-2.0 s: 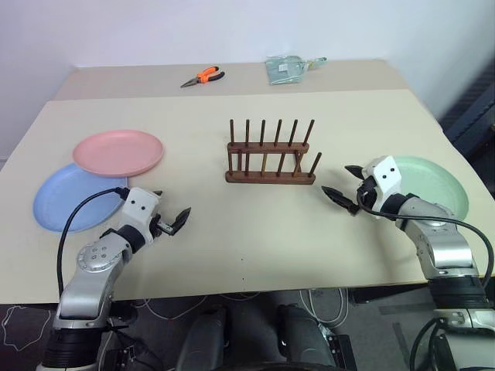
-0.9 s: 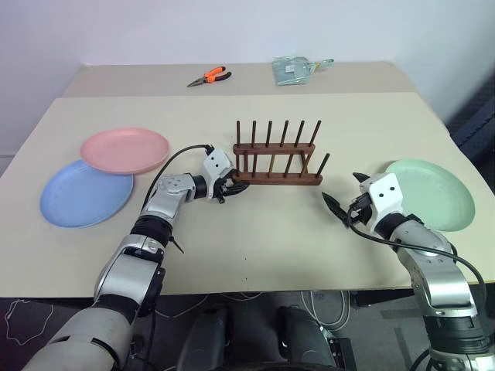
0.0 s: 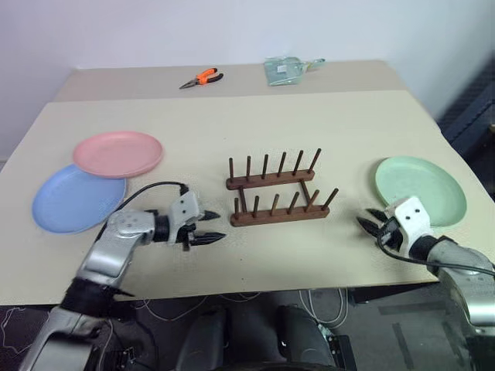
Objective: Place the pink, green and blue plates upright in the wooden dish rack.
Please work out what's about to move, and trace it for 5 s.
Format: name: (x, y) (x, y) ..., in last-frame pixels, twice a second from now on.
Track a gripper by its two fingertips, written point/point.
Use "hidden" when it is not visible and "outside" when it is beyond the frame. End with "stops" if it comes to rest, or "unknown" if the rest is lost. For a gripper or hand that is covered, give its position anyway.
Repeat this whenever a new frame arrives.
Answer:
wooden dish rack: (278, 192) (285, 187) (283, 172) (283, 167) stops
pink plate: (118, 154) (127, 151) (125, 153) (125, 152) (129, 149) (236, 90) (258, 90) (341, 56) (337, 95) (333, 135) (333, 136)
blue plate: (79, 197) (90, 192) (87, 193) (86, 193) (85, 189) (83, 192) stops
left gripper: (220, 216)/(227, 235) (254, 217)/(257, 223) (189, 188)/(192, 188) (114, 169)/(117, 163) (101, 167)/(103, 161) (196, 92)/(200, 88) (228, 82)/(234, 78) (155, 100)/(185, 103) (207, 155)/(229, 169) (241, 190)/(258, 210) (245, 191)/(260, 213)
right gripper: (357, 218)/(366, 209) (312, 217)/(319, 213) (295, 213)/(305, 201) (275, 222)/(291, 198) (279, 213)/(298, 188) (261, 160)/(282, 117) (271, 131)/(276, 131) (330, 107)/(346, 105) (327, 133)/(340, 131) (331, 161)/(352, 153) (375, 194)/(386, 186)

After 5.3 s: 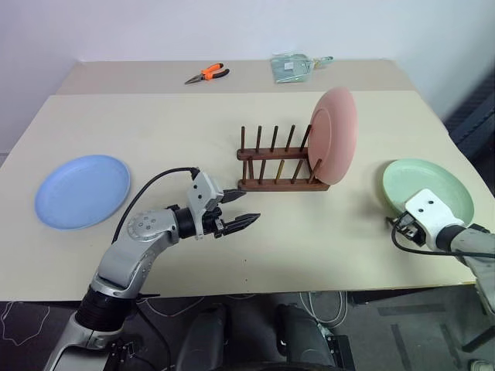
green plate: (428, 195) (430, 74) (346, 57) (285, 109) (289, 130) (293, 135) (297, 136) (293, 135) (288, 134) stops
blue plate: (83, 192) (85, 190) (84, 191) (81, 192) (77, 194) (80, 192) (90, 177) (151, 128) (224, 77) (223, 55) (234, 78)
left gripper: (247, 192)/(261, 214) (234, 186)/(249, 206) (219, 189)/(235, 205) (209, 188)/(229, 204) (201, 177)/(226, 194) (97, 187)/(112, 187) (58, 200)/(60, 194) (108, 142)/(112, 137) (151, 68)/(163, 60) (119, 109)/(144, 104) (152, 158)/(174, 163)
right gripper: (401, 214)/(407, 206) (401, 92)/(419, 87) (331, 65)/(350, 63) (282, 89)/(304, 82) (289, 77)/(321, 59) (238, 124)/(268, 81) (213, 157)/(235, 109) (221, 142)/(236, 115) (228, 122)/(236, 123) (221, 100)/(234, 100) (226, 107)/(242, 105)

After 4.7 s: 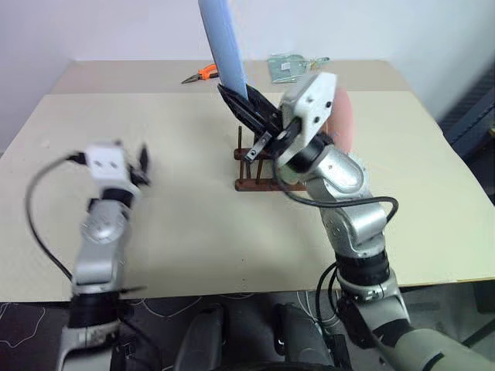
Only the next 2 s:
blue plate: (224, 39) (240, 104) (247, 117) (255, 129) (258, 136)
left gripper: (118, 141)/(145, 144) (175, 169)/(194, 175) (179, 171)/(198, 180) (183, 174)/(202, 184) (179, 179)/(197, 188)
right gripper: (218, 84)/(236, 83) (231, 121)/(246, 121) (296, 102)/(320, 95) (360, 82)/(395, 69) (407, 133)/(438, 125)

